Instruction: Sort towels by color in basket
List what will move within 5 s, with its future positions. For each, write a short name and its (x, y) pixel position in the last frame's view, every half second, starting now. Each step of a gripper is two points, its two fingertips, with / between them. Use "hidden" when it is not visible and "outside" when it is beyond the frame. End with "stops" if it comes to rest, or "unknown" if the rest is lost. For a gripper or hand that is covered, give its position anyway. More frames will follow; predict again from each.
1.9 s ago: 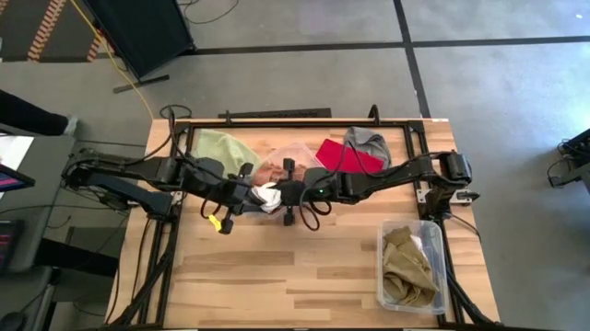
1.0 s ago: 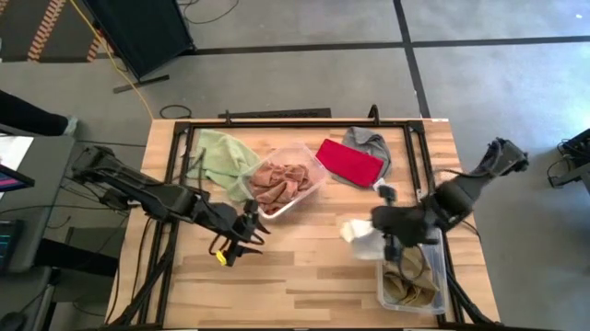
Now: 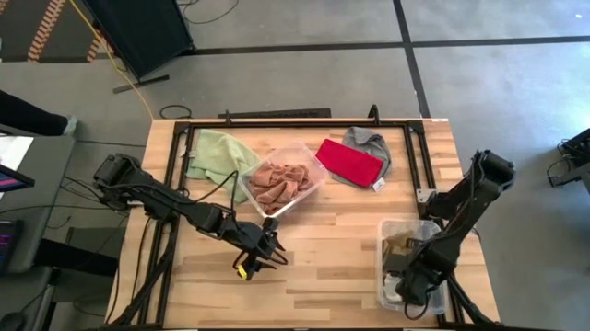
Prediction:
white towel: (396, 288) (393, 287) (393, 282) (395, 278) (395, 278) (395, 278) (395, 278) (398, 277) (400, 277) stops
robot's left gripper: (285, 252)/(277, 268) (285, 254)/(276, 270) (283, 254)/(275, 269) (282, 253)/(274, 269) (281, 253)/(273, 268) (281, 253)/(273, 268) (278, 248)/(271, 264) (268, 227)/(264, 243) (239, 179)/(243, 195) (220, 158)/(229, 169) (218, 150)/(228, 159)
robot's right gripper: (406, 276)/(406, 275) (400, 279)/(401, 277) (401, 283)/(404, 271) (405, 281)/(408, 270) (407, 275)/(409, 265) (398, 269)/(402, 259) (397, 270)/(400, 262) (400, 268)/(402, 259) (381, 248)/(381, 238) (366, 240)/(367, 230) (361, 244)/(362, 234)

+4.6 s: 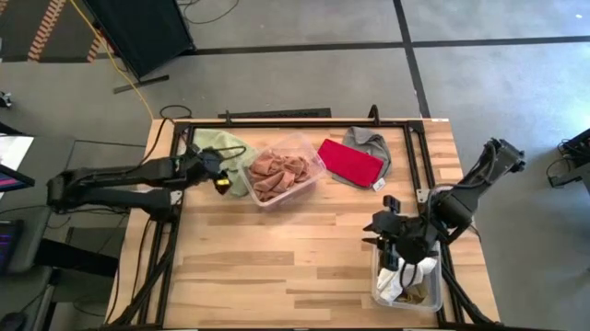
light green towel: (222, 161) (223, 161) (223, 162) (225, 162) (230, 155) (244, 169) (259, 183) (273, 205) (283, 234) (284, 233) (293, 236)
robot's left gripper: (219, 156)/(229, 167) (218, 150)/(229, 159) (217, 160)/(229, 170) (224, 169)/(224, 169) (219, 147)/(219, 148) (216, 140)/(216, 140) (231, 159)/(231, 159) (264, 197)/(264, 198) (286, 220)/(286, 221) (292, 231)/(292, 232) (292, 234)/(292, 234)
robot's right gripper: (363, 240)/(364, 230) (361, 244)/(362, 234) (361, 245)/(362, 235) (360, 245)/(361, 235) (356, 243)/(357, 233) (338, 236)/(338, 225) (308, 228)/(308, 217) (298, 218)/(300, 195) (286, 230)/(286, 204) (283, 231)/(282, 212) (288, 227)/(288, 226)

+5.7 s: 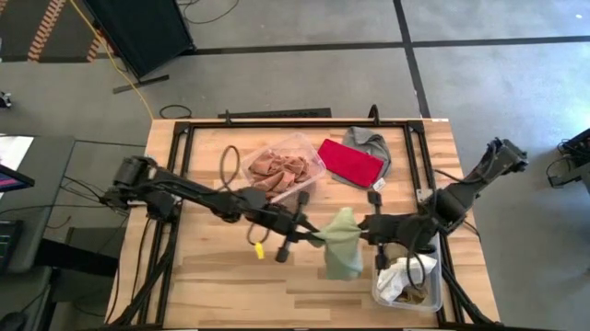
light green towel: (340, 243) (366, 256) (384, 261) (387, 263) (386, 263) (387, 263) (387, 263) (386, 264) (393, 262) stops
robot's left gripper: (324, 238)/(324, 238) (373, 241)/(373, 241) (393, 246)/(393, 246) (389, 249)/(388, 249) (388, 246)/(385, 254) (388, 245)/(384, 254) (388, 244)/(384, 254) (388, 244)/(384, 254) (382, 241)/(378, 251) (326, 228)/(321, 237) (298, 211)/(295, 220)
robot's right gripper: (344, 233)/(344, 232) (381, 242)/(381, 241) (405, 249)/(406, 248) (411, 261)/(414, 252) (411, 269)/(414, 253) (410, 264)/(410, 247) (400, 247)/(399, 228) (386, 262)/(388, 243) (399, 256)/(402, 247) (401, 261)/(403, 255) (398, 264)/(399, 259)

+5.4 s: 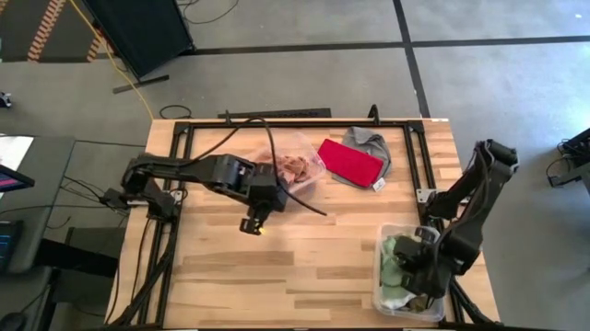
robot's left gripper: (274, 199)/(271, 208) (255, 201)/(253, 210) (248, 206)/(246, 215) (252, 208)/(251, 216) (253, 209)/(252, 218) (253, 209)/(252, 218) (253, 209)/(252, 218) (256, 212)/(256, 221) (262, 225)/(260, 234) (270, 242)/(268, 251) (278, 248)/(276, 257)
robot's right gripper: (402, 268)/(404, 262) (407, 260)/(408, 255) (409, 261)/(411, 255) (401, 260)/(405, 251) (396, 268)/(399, 260) (401, 266)/(403, 257) (399, 249)/(401, 240) (363, 200)/(368, 192) (348, 176)/(354, 170) (336, 173)/(342, 168) (332, 165)/(338, 161)

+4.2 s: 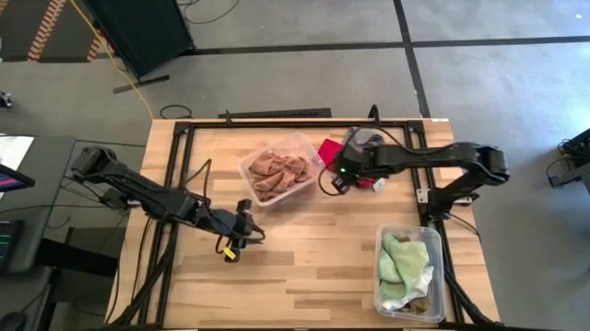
robot's left gripper: (264, 232)/(263, 241) (275, 246)/(274, 254) (279, 249)/(277, 257) stops
robot's right gripper: (345, 174)/(351, 168) (337, 172)/(343, 167) (332, 165)/(339, 161) (335, 168)/(341, 164) (336, 169)/(337, 169) (337, 162)/(337, 162) (344, 165)/(345, 164) stops

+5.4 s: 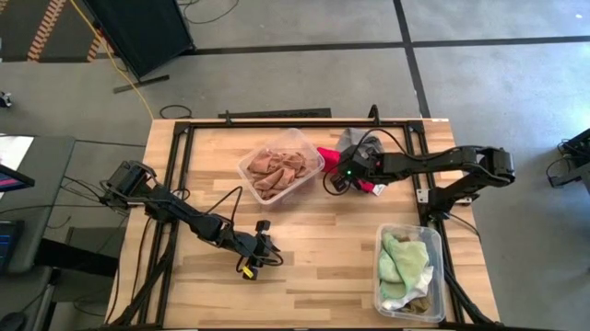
red towel: (343, 169) (343, 171) (343, 170) (343, 169) (342, 167) (338, 165) (324, 152) (306, 149) (292, 152) (284, 150) (284, 149)
robot's right gripper: (342, 167)/(344, 166) (340, 170)/(345, 167) (336, 188)/(345, 180) (340, 180)/(347, 174) (344, 176)/(344, 176) (339, 162)/(340, 162) (336, 144)/(336, 144) (320, 143)/(321, 142) (315, 143)/(315, 142) (297, 139)/(298, 139) (305, 144)/(305, 144)

